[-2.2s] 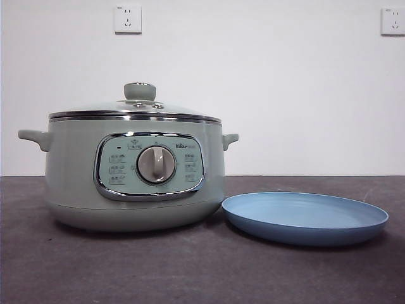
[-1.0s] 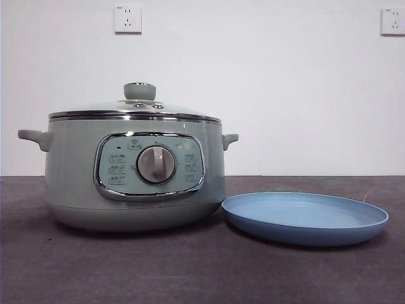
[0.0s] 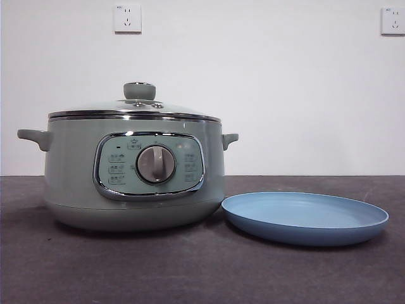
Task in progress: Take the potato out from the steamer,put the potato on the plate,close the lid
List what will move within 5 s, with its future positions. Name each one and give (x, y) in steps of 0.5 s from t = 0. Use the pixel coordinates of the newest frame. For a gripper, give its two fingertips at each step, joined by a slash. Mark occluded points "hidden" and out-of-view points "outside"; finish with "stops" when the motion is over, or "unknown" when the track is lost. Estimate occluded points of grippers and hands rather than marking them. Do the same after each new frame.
glass lid with knob: (135, 108) (135, 108) (135, 108) (135, 108) (135, 108) (134, 103) (130, 72) (125, 3) hidden hidden hidden
left gripper: outside outside outside (108, 63)/(154, 48) (118, 90)/(157, 85) (125, 89)/(155, 89) (123, 75)/(153, 77) outside outside outside outside

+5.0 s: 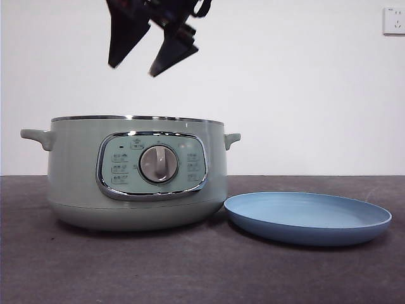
brown potato: hidden hidden hidden hidden hidden hidden (313, 96) (304, 178) (308, 199) (310, 203) (311, 203)
right gripper: (112, 67)/(152, 76) (110, 114)/(149, 117) (116, 146)/(150, 145) outside outside outside (292, 99)/(332, 87) (282, 177)/(321, 168) (281, 200)/(325, 193) (280, 180)/(331, 179) (280, 105)/(336, 118)

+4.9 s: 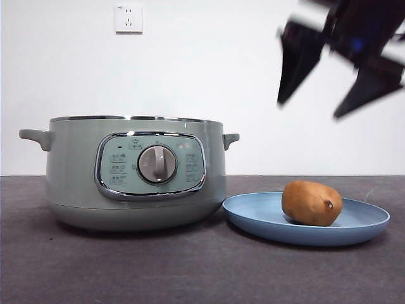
glass lid with knob: hidden (135, 42) (137, 72) (135, 98) (137, 108) stops
left gripper: outside (130, 15)/(159, 18) (131, 45)/(161, 51) (130, 78)/(159, 82) (129, 95)/(158, 96) (129, 95)/(158, 96) (131, 87)/(164, 83) (120, 14)/(154, 5) outside outside outside

